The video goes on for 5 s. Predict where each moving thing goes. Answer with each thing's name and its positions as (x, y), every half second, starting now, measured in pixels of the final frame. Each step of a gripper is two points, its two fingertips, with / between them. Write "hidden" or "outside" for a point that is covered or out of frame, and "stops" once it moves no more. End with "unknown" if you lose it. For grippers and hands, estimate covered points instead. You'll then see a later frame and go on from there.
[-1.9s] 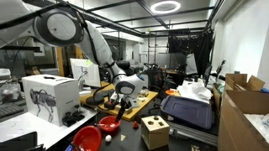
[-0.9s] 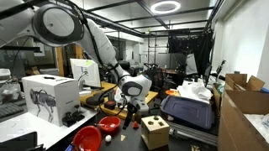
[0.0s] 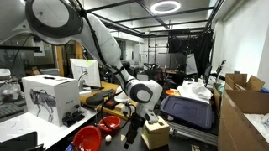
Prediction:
gripper: (125, 148)/(127, 137) outside/(119, 149) outside outside outside outside stops

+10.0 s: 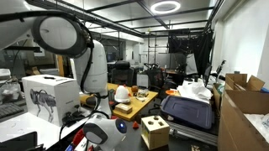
gripper: outside outside outside outside/(82, 148) outside/(80, 147) outside/(83, 146) outside/(80, 149) outside outside outside outside/(82, 149)

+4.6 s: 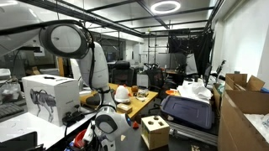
gripper: outside outside/(83, 149) (85, 149)/(86, 147) (87, 146)/(88, 143) (86, 142)/(87, 139) (84, 134)/(84, 131) (81, 129)/(82, 126) (78, 124)/(78, 121) (77, 123)/(76, 121) (83, 130)/(83, 127) (91, 134)/(90, 131)

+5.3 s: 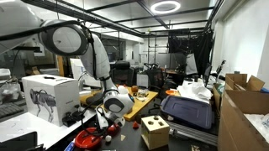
red plastic bowl: (89, 138) (89, 138) (90, 138) (87, 139) (82, 141) stops
gripper: (95, 135)/(94, 133) (98, 138)/(98, 135) (100, 138)/(100, 135) (98, 139)/(98, 137) (92, 141)/(92, 138) (91, 137)/(90, 134) (80, 133)/(80, 130) (68, 129)/(68, 126) (66, 130)/(66, 127) (69, 135)/(69, 132) (72, 138)/(72, 135)

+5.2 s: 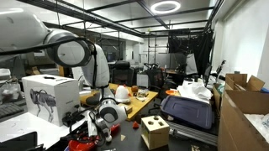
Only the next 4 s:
red plastic bowl: (83, 141) (82, 142) (82, 142) (83, 142) (87, 144) (90, 145) stops
gripper: (74, 139)/(74, 136) (77, 140)/(77, 137) (78, 142)/(78, 135) (82, 146)/(81, 132) (97, 148)/(95, 134) (101, 144)/(100, 129) (104, 140)/(104, 126) (110, 148)/(110, 133) (111, 148)/(108, 133)

